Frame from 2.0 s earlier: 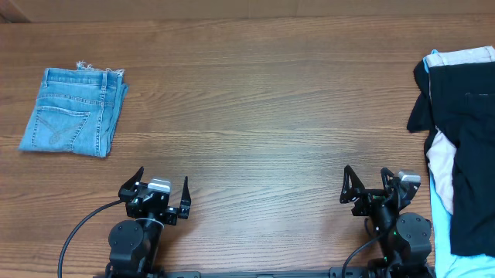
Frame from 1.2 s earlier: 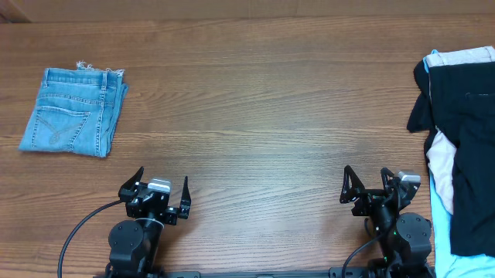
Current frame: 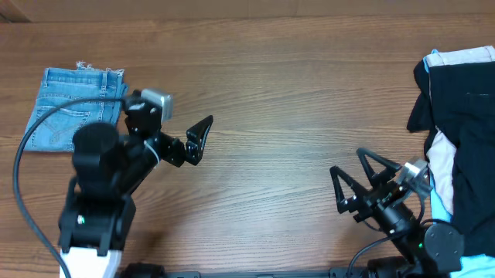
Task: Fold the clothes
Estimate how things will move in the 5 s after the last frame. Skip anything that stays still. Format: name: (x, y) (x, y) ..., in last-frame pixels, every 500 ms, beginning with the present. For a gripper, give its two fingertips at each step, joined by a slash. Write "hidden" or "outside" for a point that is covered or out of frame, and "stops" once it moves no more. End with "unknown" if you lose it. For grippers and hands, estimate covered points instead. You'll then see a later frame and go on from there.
black shorts: (469, 151) (469, 151) (469, 151) (469, 151) (469, 151) (472, 147) (437, 139) (375, 133) (312, 128) (308, 127) (308, 127)
robot's left gripper: (169, 100)/(210, 118) (176, 85)/(216, 111) (181, 87)/(219, 114) (190, 90)/(224, 104) (190, 91)/(224, 102) (190, 87)/(224, 99) (194, 74)/(227, 88) (139, 55)/(184, 66) (164, 82)/(204, 94) (184, 83)/(219, 93) (183, 79)/(219, 90)
robot's right gripper: (333, 167)/(359, 149) (355, 57)/(395, 68) (459, 71)/(488, 97) (421, 70)/(451, 87) (436, 85)/(453, 96) (449, 86)/(449, 86) (395, 43)/(395, 43) (240, 87)/(245, 85) (374, 63)/(405, 83) (378, 97)/(404, 115) (371, 113)/(393, 126)

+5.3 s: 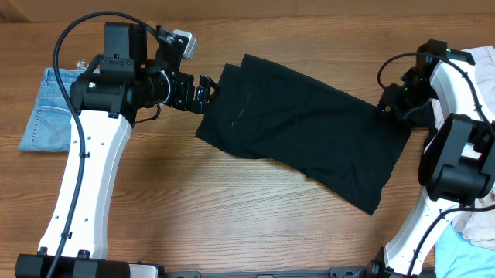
black shorts: (308, 127) (307, 127) (306, 125) (305, 124) (299, 122) (287, 109) (258, 114) (241, 111) (249, 98) (249, 107) (249, 114)
robot's left gripper: (183, 79)/(219, 90) (177, 73)/(212, 84) (202, 59)/(228, 65) (227, 75)/(240, 75) (210, 75)/(210, 75) (168, 65)/(168, 66) (68, 71)/(68, 71) outside (109, 14)/(155, 27) (58, 58)/(123, 67) (121, 111)/(163, 112)
robot's right gripper: (375, 115)/(390, 124) (379, 107)/(379, 107) (358, 106)/(358, 106) (358, 102)/(358, 102) (387, 98)/(387, 98) (397, 83)/(397, 83) (491, 83)/(491, 83) (414, 11)/(414, 11) (390, 38)/(417, 50) (411, 58)/(448, 77) (324, 142)/(350, 151)

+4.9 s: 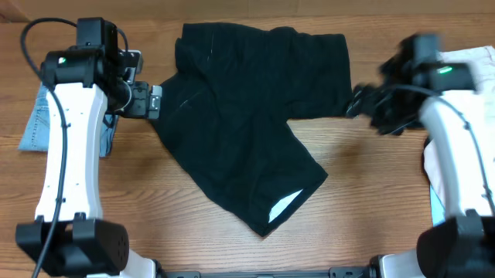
black shorts: (249, 114) (250, 114) (264, 113) (283, 113) (284, 113) (284, 113) (285, 113) (282, 108) (280, 112) (282, 132) (282, 130)
robot's left gripper: (116, 110)/(159, 111) (123, 110)/(165, 110) (124, 110)/(165, 110) (177, 144)/(205, 144) (187, 158)/(202, 157) (197, 152)/(198, 152) (197, 151)/(198, 151) (192, 146)/(192, 145) (185, 146)/(185, 146) (174, 177)/(174, 177) (179, 175)/(183, 175)
robot's right gripper: (339, 119)/(366, 130) (309, 169)/(326, 177) (376, 132)/(380, 135) (351, 148)/(372, 164) (344, 150)/(365, 166) (353, 173)/(376, 194) (348, 203)/(359, 215) (370, 181)/(370, 181) (394, 150)/(394, 150) (410, 110)/(410, 110) (407, 101)/(407, 101)

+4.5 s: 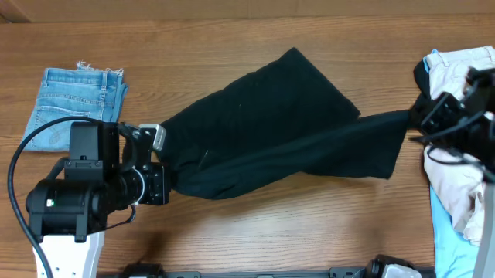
black shorts: (282, 132) (282, 130) (281, 135) (278, 142) (277, 144) (277, 144) (277, 144) (277, 144) (277, 144) (277, 144) (275, 129)
robot's left gripper: (174, 177)/(174, 177) (179, 175)/(183, 175) (188, 174)/(191, 174) (205, 180)/(210, 181) (285, 208)/(292, 217) (280, 235)/(292, 260) (275, 236)/(283, 258) (279, 246)/(279, 247) (273, 204)/(278, 211) (204, 132)/(204, 132) (192, 139)/(192, 139)
robot's right gripper: (410, 110)/(410, 110) (407, 101)/(407, 101) (409, 97)/(409, 97) (411, 96)/(411, 96) (411, 96)/(411, 96) (412, 96)/(412, 96) (412, 97)/(412, 97) (412, 97)/(412, 97) (414, 97)/(414, 97) (413, 100)/(413, 101) (415, 94)/(415, 94)

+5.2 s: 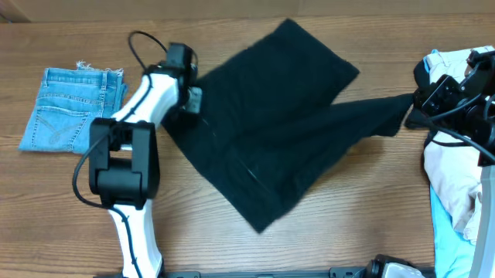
black shorts: (274, 120) (267, 113) (263, 110) (263, 110) (263, 110) (263, 110) (264, 112) (269, 119) (268, 137) (261, 148) (261, 144)
robot's left gripper: (185, 107)/(185, 107) (173, 80)/(179, 80) (255, 137)/(255, 137) (276, 171)/(277, 172) (242, 200)/(253, 215) (255, 194)/(266, 214) (257, 199)/(265, 220) (250, 216)/(250, 217) (218, 246)/(219, 246) (187, 197)/(189, 198) (205, 188)/(228, 202)
robot's right gripper: (415, 93)/(415, 93) (401, 88)/(401, 88) (403, 81)/(403, 81) (405, 80)/(405, 80) (405, 80)/(405, 80) (405, 80)/(405, 80) (405, 80)/(405, 80) (415, 88)/(415, 88) (414, 93)/(414, 93) (337, 61)/(337, 61) (327, 57)/(327, 57)

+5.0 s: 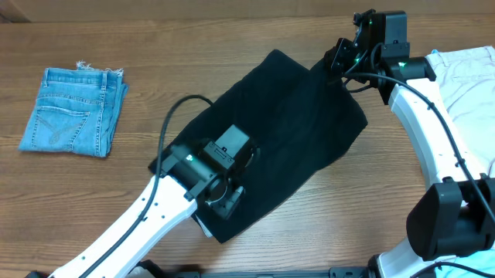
black shorts: (261, 144) (262, 144) (263, 144) (261, 141) (258, 135) (255, 136) (253, 138) (269, 138) (293, 135) (287, 130) (281, 125)
robot's left gripper: (205, 188)/(228, 202) (184, 189)/(209, 192) (198, 197)/(198, 197) (186, 183)/(186, 183) (163, 169)/(170, 169) (174, 156)/(195, 159) (200, 149)/(220, 152) (203, 146)/(225, 151) (224, 154)/(227, 155) (200, 124)/(200, 124) (209, 111)/(212, 111)
robot's right gripper: (327, 57)/(327, 57) (327, 58)/(327, 58) (327, 58)/(327, 58) (324, 43)/(324, 43) (296, 53)/(300, 54) (353, 75)/(368, 85) (320, 94)/(337, 102) (373, 132)/(374, 133) (372, 92)/(381, 98) (326, 87)/(330, 88) (327, 104)/(330, 106)

